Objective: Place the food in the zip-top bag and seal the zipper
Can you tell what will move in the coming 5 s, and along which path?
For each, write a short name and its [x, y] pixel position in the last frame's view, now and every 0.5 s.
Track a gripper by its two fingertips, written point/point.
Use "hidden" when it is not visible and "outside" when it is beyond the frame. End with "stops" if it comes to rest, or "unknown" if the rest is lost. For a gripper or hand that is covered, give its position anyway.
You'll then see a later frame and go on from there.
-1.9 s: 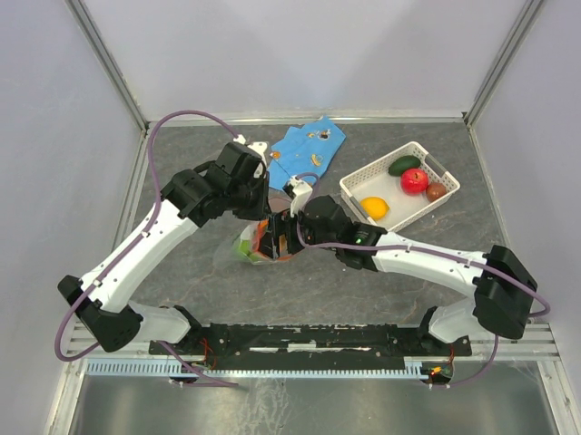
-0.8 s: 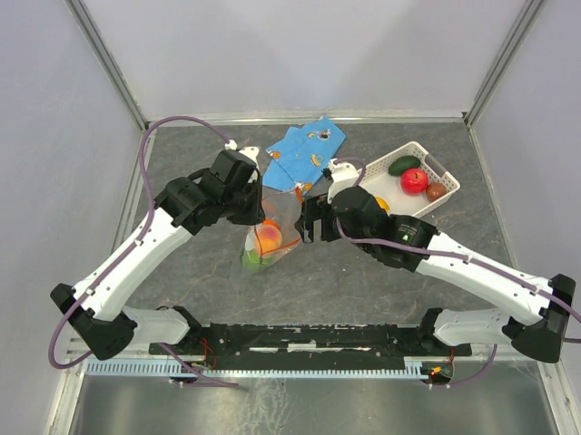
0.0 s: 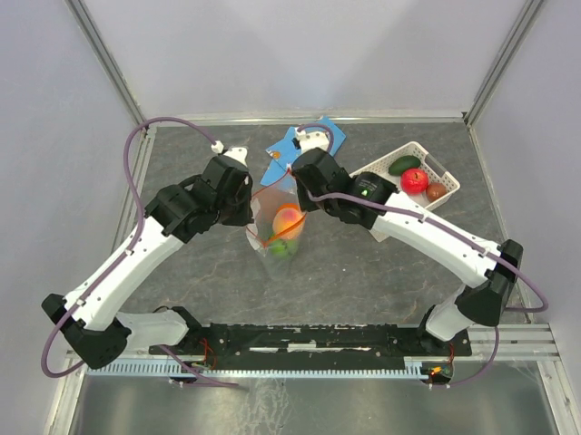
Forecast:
clear zip-top bag: [277, 226] [273, 228] [270, 230] [270, 224] [269, 222] [267, 219] [267, 219] [270, 220] [276, 219] [279, 220] [281, 221]
small green melon: [282, 246] [274, 244] [266, 242] [259, 247] [255, 240] [251, 241] [249, 242] [252, 243] [256, 244] stops
orange: [289, 215] [287, 218] [285, 220] [281, 220] [281, 216] [275, 212] [275, 212] [276, 212] stops
peach: [288, 223] [285, 228] [282, 233] [277, 234] [276, 231] [273, 229] [271, 232] [274, 232] [278, 231] stops
red apple: [414, 181] hidden hidden [414, 181] [414, 181] [413, 181] [409, 181] [403, 178] [382, 181] [350, 191] [319, 203]
robot's left gripper: [251, 213]/[251, 213] [248, 205]/[248, 205] [243, 206]/[243, 206] [249, 202]/[249, 202] [250, 195]/[250, 195] [249, 200]/[249, 200] [252, 199]/[252, 199] [259, 200]/[259, 200] [267, 201]/[267, 201] [271, 201]/[271, 201] [278, 204]/[278, 204]
robot's right gripper: [303, 194]/[303, 194] [294, 205]/[305, 201] [332, 176]/[357, 173] [385, 174]/[416, 178] [401, 179]/[431, 183] [401, 178]/[429, 182] [396, 181]/[422, 184] [393, 173]/[420, 178] [363, 174]/[392, 175] [322, 186]/[349, 182] [295, 194]/[320, 189]

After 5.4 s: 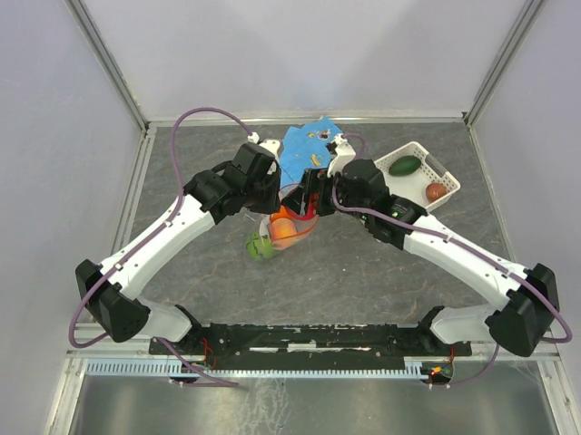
red apple: [303, 206] [304, 208] [296, 231] stops
yellow lemon: hidden hidden hidden [374, 208] [374, 208] [374, 208] [375, 207] [380, 206] [387, 196] [358, 194] [324, 200]
robot's right gripper: [284, 201]/[308, 196] [285, 204]/[310, 201] [287, 203]/[314, 201] [317, 183]/[347, 178] [369, 189]/[398, 187] [375, 208]/[399, 202] [365, 214]/[385, 207] [366, 210]/[385, 206] [378, 197]/[401, 198] [347, 201]/[372, 197] [304, 211]/[328, 203]

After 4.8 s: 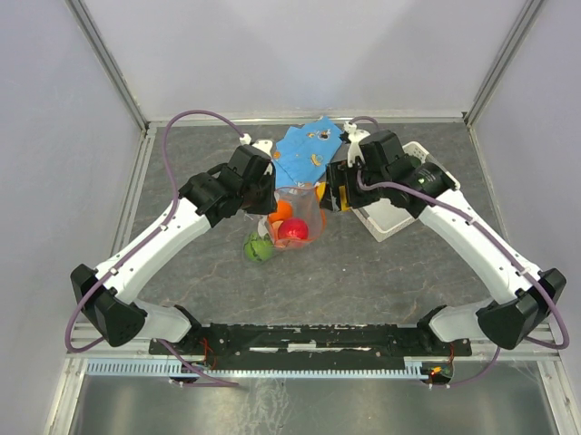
clear zip-top bag: [286, 223] [287, 223] [288, 224] [287, 224] [286, 224] [291, 223] [299, 225] [301, 228] [288, 225] [276, 223] [275, 224]
small green melon: [259, 247] [259, 247] [260, 247] [259, 247] [258, 247] [276, 251] [292, 258] [294, 262] [269, 255] [252, 249] [253, 252]
orange: [280, 211] [281, 211] [282, 211] [282, 212] [282, 213] [296, 214] [315, 222] [323, 229] [310, 227] hidden hidden
peach: [285, 233] [285, 233] [286, 234] [286, 233] [285, 233] [298, 234] [312, 240] [315, 246] [294, 244] [277, 240] [277, 241]
red apple: [293, 231] [295, 232] [297, 232] [296, 232] [294, 232] [294, 236] [295, 237] [291, 234] [274, 228] [261, 224] [261, 228]
yellow lemon: [332, 196] [317, 203] [301, 211] [299, 211] [297, 211] [306, 209] [312, 212] [310, 218] [297, 217] [286, 215] [289, 217]
robot's left gripper: [276, 205]/[276, 205] [277, 205]/[277, 205] [280, 206]/[280, 206] [281, 207]/[281, 207] [280, 207]/[280, 207] [280, 207]/[280, 207] [281, 209]/[281, 209] [278, 205]/[278, 205] [270, 202]/[270, 202] [264, 197]/[264, 197] [264, 206]/[264, 206]
robot's right gripper: [322, 204]/[346, 198] [288, 219]/[311, 212] [289, 215]/[313, 210] [287, 206]/[315, 200] [312, 216]/[334, 211] [322, 220]/[322, 220] [319, 210]/[319, 210] [320, 203]/[336, 198] [367, 181]/[391, 178] [397, 171]/[420, 182] [402, 160]/[418, 177]

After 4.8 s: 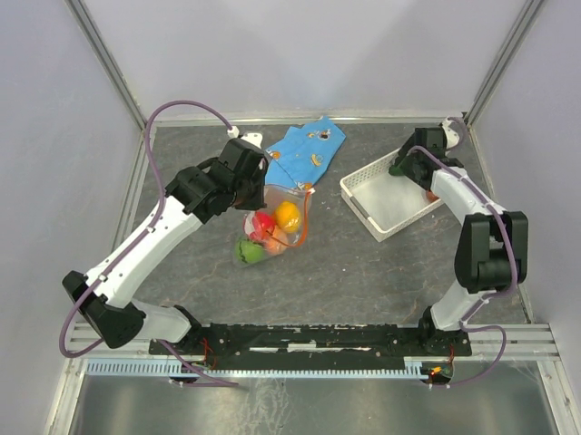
clear zip-top bag: [273, 224] [276, 225] [277, 225] [277, 225] [277, 225] [279, 225] [282, 227] [284, 228] stops
small green melon: [250, 250] [256, 254] [258, 256] [258, 256] [258, 256] [259, 256] [262, 256] stops
peach: [275, 240] [279, 241] [281, 241] [281, 242] [281, 243] [282, 243] [284, 243] [287, 243] stops
red apple: [260, 227] [262, 229] [263, 229] [263, 229] [264, 229] [266, 228] [269, 228] [272, 227] [273, 226] stops
yellow lemon: [288, 217] [291, 217] [292, 217] [292, 218] [293, 218] [295, 219] [298, 219] stops
dark green avocado: [404, 165] [405, 166] [406, 166] [406, 169] [404, 173] [383, 181] [350, 190] [322, 202] [308, 219] [294, 237] [295, 240]
robot's left gripper: [262, 200]/[262, 200] [264, 207]/[264, 207] [264, 208]/[264, 208] [264, 210]/[264, 210] [265, 209]/[265, 209] [268, 207]/[268, 207] [272, 206]/[272, 206] [276, 206]/[276, 206] stops
robot's right gripper: [398, 163]/[418, 178] [405, 160]/[418, 178] [403, 160]/[414, 177] [405, 160]/[415, 176] [400, 171]/[412, 185] [381, 171]/[396, 181] [350, 180]/[368, 185] [298, 203]/[316, 199] [286, 218]/[306, 214] [280, 217]/[306, 214] [309, 218]/[333, 215]

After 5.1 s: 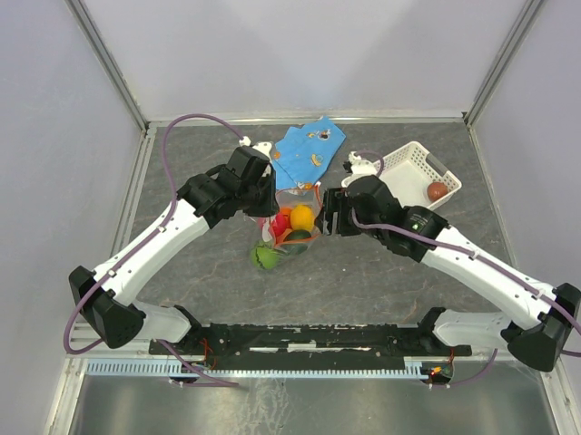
small reddish-brown fruit: [437, 191] hidden [437, 191] [436, 192] [432, 191] hidden hidden [423, 183] [424, 182] stops
robot's right gripper: [317, 220]/[341, 217] [381, 189]/[408, 189] [415, 189]/[442, 191] [421, 192]/[447, 193] [418, 197]/[443, 199] [417, 199]/[431, 201] [408, 190]/[418, 192] [411, 178]/[434, 184] [413, 183]/[437, 190] [414, 181]/[435, 188] [411, 179]/[430, 185]

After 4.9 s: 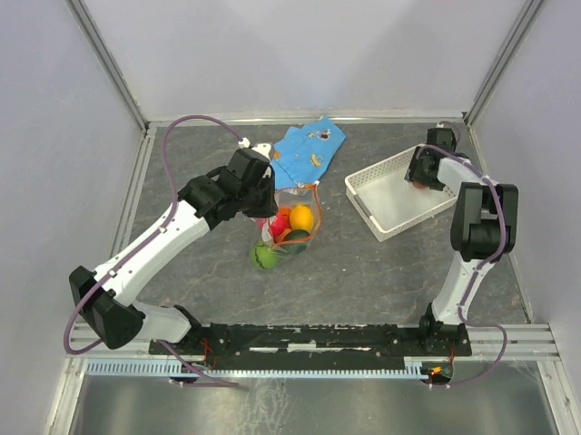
clear zip-top bag: [287, 227] [287, 227] [287, 227] [287, 227] [287, 229] [286, 236] [285, 240] [286, 240] [288, 238] [293, 235] [295, 237]
orange: [288, 218] [288, 218] [288, 218] [286, 218] [287, 219] [293, 226] [296, 236] [298, 235] [303, 237] [320, 247] [324, 246]
peach: [289, 240] [289, 240] [289, 240] [289, 240] [289, 241] [286, 248] [284, 251] [285, 250] [287, 252] [294, 259] [297, 258]
red apple: [275, 224] [275, 224] [275, 224] [272, 223] [272, 223] [277, 224] [284, 225] [285, 225] [287, 225] [297, 228] [300, 228]
yellow lemon: [301, 218] [301, 218] [302, 219] [305, 220] [304, 222] [303, 234] [304, 246] [306, 246] [308, 246] [312, 249] [316, 247]
dark green avocado: [295, 241] [295, 241] [295, 241] [295, 243] [294, 245] [288, 255] [277, 260] [279, 260] [280, 258] [283, 255] [287, 255]
small reddish-brown fruit: [420, 179] hidden hidden [284, 231] [275, 236] [263, 242] [264, 238] [265, 238] [267, 238] [272, 235] [276, 235]
robot's left gripper: [277, 209]/[277, 209] [277, 209]/[277, 209] [277, 209]/[277, 209] [277, 209]/[277, 209] [274, 208]/[274, 208] [273, 214]/[273, 214] [277, 211]/[277, 211] [280, 211]/[280, 211] [281, 212]/[281, 212] [268, 190]/[286, 205] [309, 194]/[320, 213]
robot's right gripper: [411, 180]/[431, 186] [376, 168]/[398, 171] [317, 189]/[338, 184] [286, 226]/[305, 217] [313, 200]/[329, 186] [331, 212]/[337, 189] [330, 233]/[330, 207] [315, 251]/[313, 228] [316, 239]/[316, 239] [316, 230]/[316, 230] [320, 226]/[320, 226]

